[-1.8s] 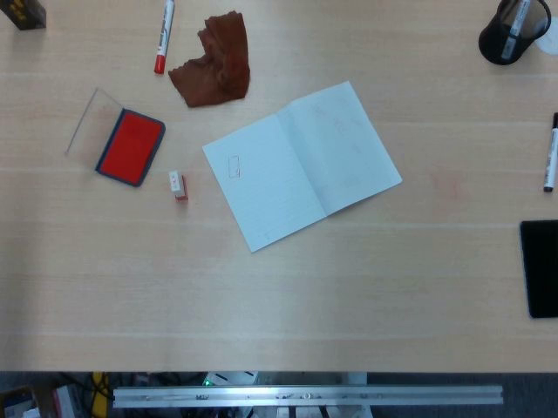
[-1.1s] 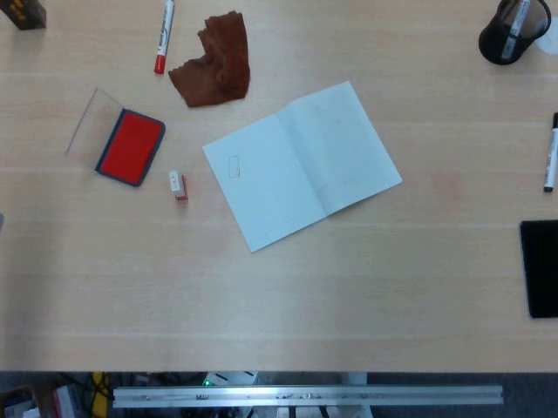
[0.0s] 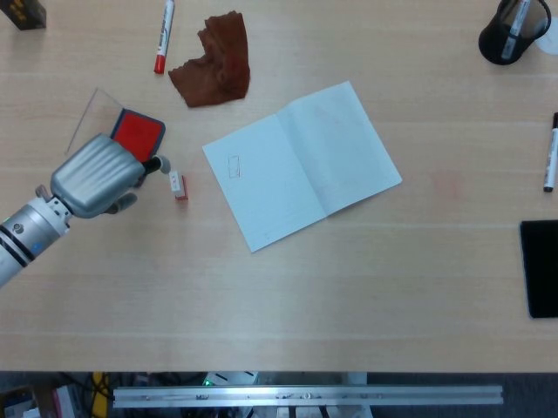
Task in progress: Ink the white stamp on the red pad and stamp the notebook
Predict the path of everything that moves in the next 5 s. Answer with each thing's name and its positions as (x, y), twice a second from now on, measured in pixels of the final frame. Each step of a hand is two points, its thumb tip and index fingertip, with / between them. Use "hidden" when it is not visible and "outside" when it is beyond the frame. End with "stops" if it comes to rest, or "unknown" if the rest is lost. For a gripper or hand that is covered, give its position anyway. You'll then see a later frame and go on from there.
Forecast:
silver five-fingered robot hand: (134, 198)/(167, 171) (153, 193)/(184, 171) (155, 190)/(184, 171) (153, 194)/(180, 178) (157, 196)/(179, 182) (165, 195)/(185, 183) (171, 195)/(189, 185) (173, 194)/(188, 186) (172, 193)/(186, 185) stops

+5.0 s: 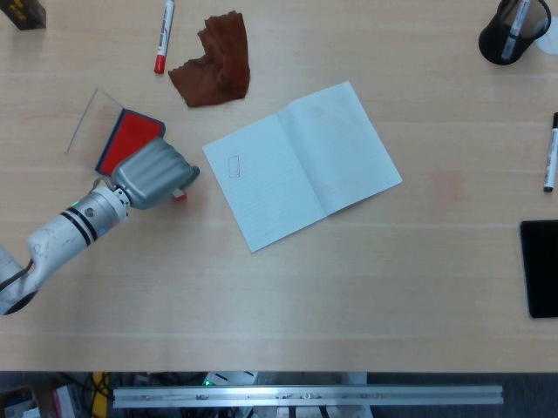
white stamp with red base: (177, 188) (178, 187) (165, 168) (140, 150) (131, 145) (129, 143) (130, 142) (149, 142) (200, 159) hidden hidden
silver five-fingered robot hand: (171, 191)/(185, 182) (170, 189)/(184, 181) (156, 169)/(171, 161) (131, 151)/(147, 143) (123, 146)/(139, 138) (122, 144)/(138, 136) (123, 142)/(139, 135) (140, 142)/(156, 134) (191, 159)/(207, 152) (232, 184)/(249, 178) (254, 202)/(271, 196)

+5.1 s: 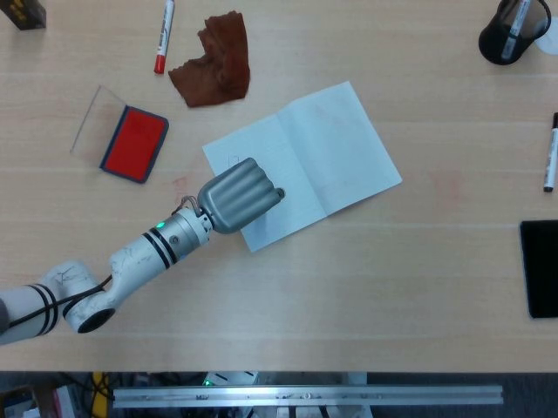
silver five-fingered robot hand: (255, 204)/(271, 198) (253, 206)/(269, 200) (254, 204)/(270, 199) (254, 203)/(270, 198) (241, 187)/(259, 181) (229, 185)/(248, 179) (233, 187)/(250, 181) (231, 189)/(248, 183) (234, 187)/(251, 181) (229, 178)/(248, 172) (225, 157)/(244, 151)

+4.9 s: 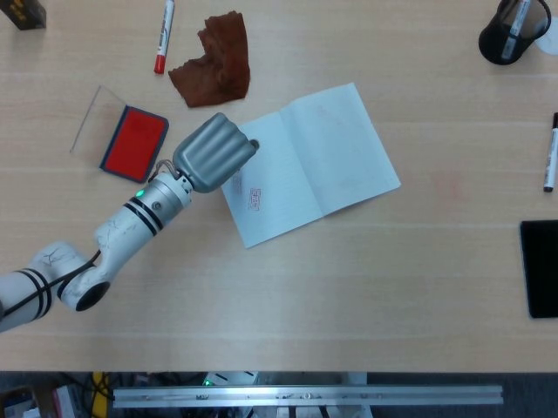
white stamp with red base: hidden hidden hidden hidden hidden (214, 149) hidden hidden hidden (167, 204) (167, 203)
silver five-fingered robot hand: (226, 158)/(245, 152) (223, 155)/(241, 149) (221, 152)/(239, 146) (223, 153)/(241, 147) (217, 152)/(235, 145) (199, 165)/(217, 157) (183, 198)/(201, 189) (171, 210)/(188, 201) (164, 212)/(181, 203) (158, 214)/(188, 192) (123, 196)/(155, 153)

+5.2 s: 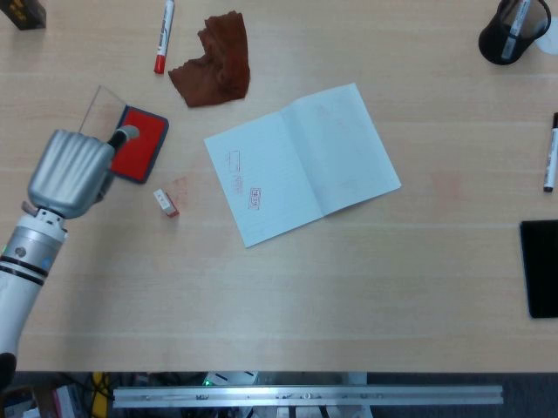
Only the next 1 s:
silver five-fingered robot hand: (106, 187)/(137, 135) (11, 183)/(14, 131) outside

